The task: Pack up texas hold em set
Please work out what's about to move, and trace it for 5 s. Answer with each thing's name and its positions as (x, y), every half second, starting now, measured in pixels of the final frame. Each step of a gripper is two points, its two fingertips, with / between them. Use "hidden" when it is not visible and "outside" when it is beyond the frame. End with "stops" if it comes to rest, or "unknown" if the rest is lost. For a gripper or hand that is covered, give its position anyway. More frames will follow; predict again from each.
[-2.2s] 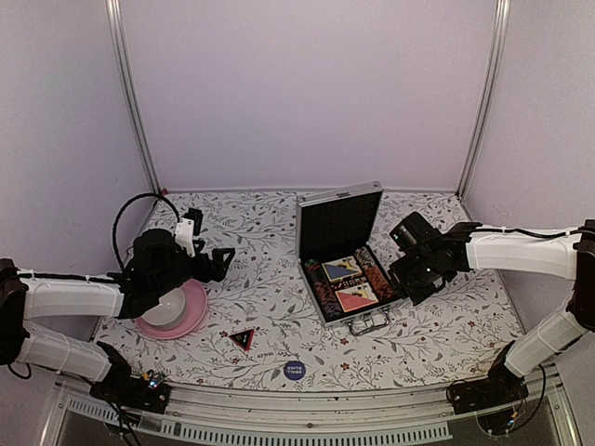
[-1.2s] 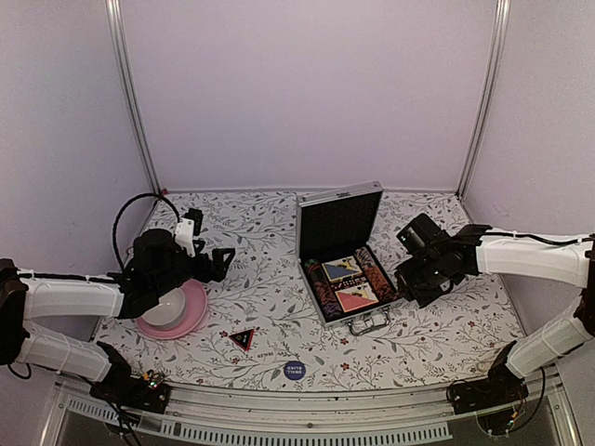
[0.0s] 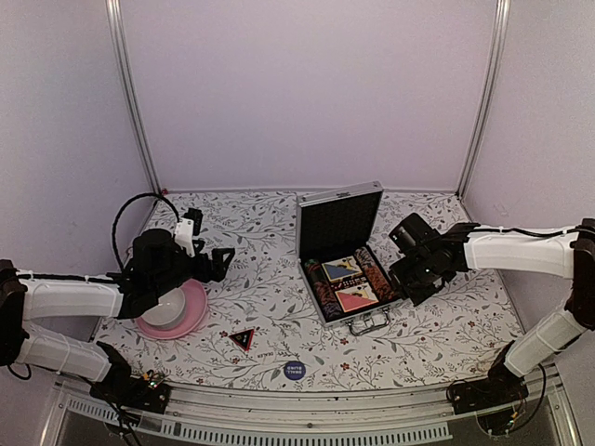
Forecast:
robot's left gripper: (203, 243)/(233, 251) (203, 243)/(233, 251) (203, 243)/(233, 251) (202, 242)/(232, 250) (196, 246)/(227, 254) (215, 256)/(250, 261) (209, 272)/(244, 270) (169, 215)/(199, 205) (140, 205)/(170, 199) (132, 210)/(163, 205) (131, 210)/(161, 205)
robot's right gripper: (396, 289)/(398, 292) (396, 290)/(398, 292) (392, 287)/(397, 295) (391, 286)/(397, 295) (410, 264)/(419, 279) (421, 235)/(444, 251) (353, 270)/(380, 266) (277, 302)/(303, 285) (239, 329)/(264, 304) (231, 335)/(255, 308) (235, 347)/(258, 318)

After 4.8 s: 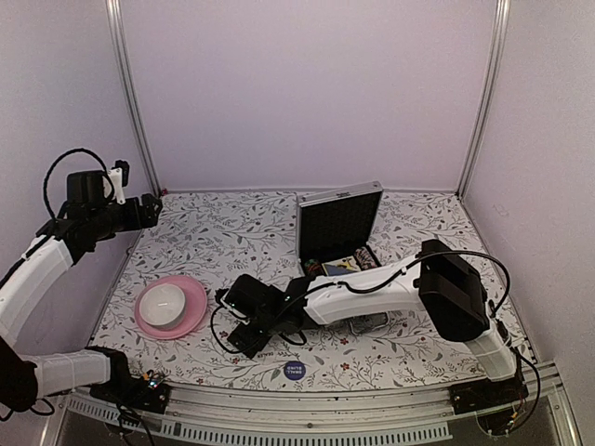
robot's right gripper: (236, 344)/(259, 316) (233, 347)/(255, 320) (234, 345)/(255, 321) (239, 345)/(257, 323) (240, 342)/(255, 325) (252, 326)/(269, 308) (332, 283)/(352, 273) (339, 274)/(358, 267) (334, 271)/(353, 265) (334, 269)/(353, 263) (331, 268)/(355, 260)

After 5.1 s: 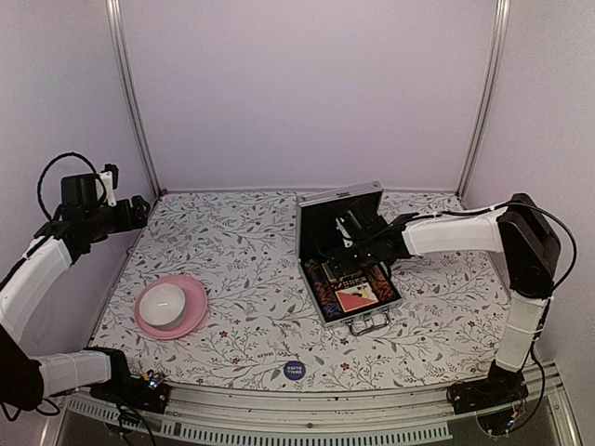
aluminium poker case: (346, 257) (348, 262) (355, 266) (354, 261) stops
robot's left gripper: (118, 213)/(149, 207) (121, 213)/(151, 207) (120, 210)/(151, 205) (121, 210)/(151, 205) (122, 210)/(152, 205) (123, 210)/(152, 205) (123, 210)/(152, 205) (141, 192)/(170, 187) (146, 181)/(176, 178) (142, 178)/(172, 175) (142, 178)/(172, 175)
robot's right gripper: (331, 265)/(357, 256) (343, 266)/(374, 253) (348, 272)/(379, 260) (332, 253)/(363, 243) (328, 258)/(356, 248) (335, 268)/(357, 260) (349, 266)/(373, 258) (324, 302)/(353, 289) (279, 356)/(314, 339) (281, 368)/(312, 353) (280, 378)/(307, 362)

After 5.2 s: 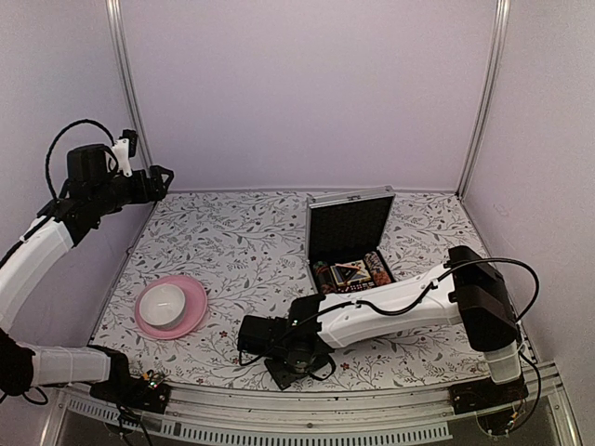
robot's right gripper: (281, 378)/(306, 364) (283, 376)/(305, 365) (289, 371)/(307, 362) (305, 352)/(322, 345) (305, 344)/(323, 337) (316, 318)/(336, 312) (345, 301)/(363, 296) (345, 297)/(363, 292) (343, 298)/(364, 293) (347, 301)/(372, 294) (293, 304)/(325, 290)

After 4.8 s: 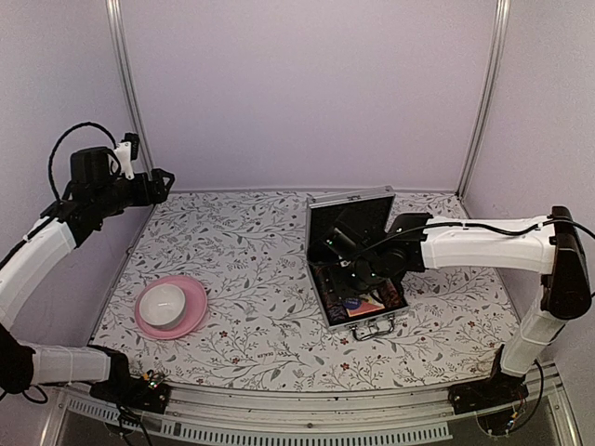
robot's right gripper: (324, 292)/(355, 282) (258, 347)/(287, 328) (247, 360)/(272, 340) (253, 363)/(275, 345) (255, 362)/(275, 347) (258, 360)/(275, 347) (280, 348)/(298, 337) (317, 297)/(337, 288) (366, 296)/(385, 291) (361, 288)/(380, 285) (364, 295)/(382, 292)

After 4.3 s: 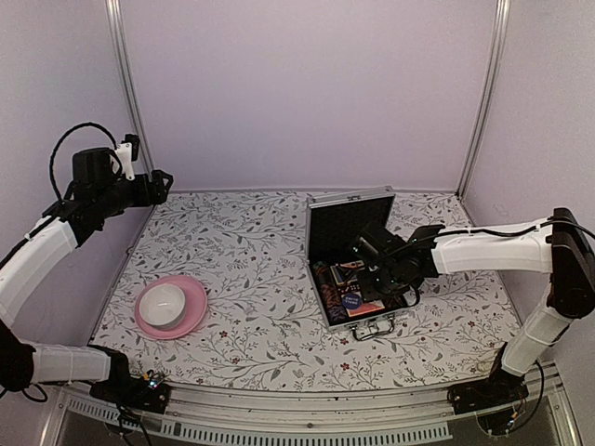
aluminium poker case: (353, 260) (353, 260) (353, 260) (353, 260) (353, 260) (353, 260) (353, 260) (353, 260) (354, 261) (359, 284) (360, 288)
robot's left gripper: (141, 182)/(172, 179) (141, 182)/(172, 179) (141, 182)/(172, 180) (141, 182)/(172, 180) (141, 182)/(172, 180) (137, 180)/(169, 179) (167, 178)/(198, 177) (280, 183)/(306, 188) (317, 202)/(336, 205) (340, 238)/(352, 248) (329, 270)/(345, 282)
robot's right gripper: (362, 290)/(381, 286) (365, 293)/(383, 290) (363, 296)/(381, 293) (362, 298)/(382, 295) (362, 294)/(383, 291) (367, 272)/(392, 271) (401, 245)/(424, 250) (412, 243)/(429, 250) (416, 239)/(433, 245) (425, 234)/(445, 240) (412, 255)/(428, 261)

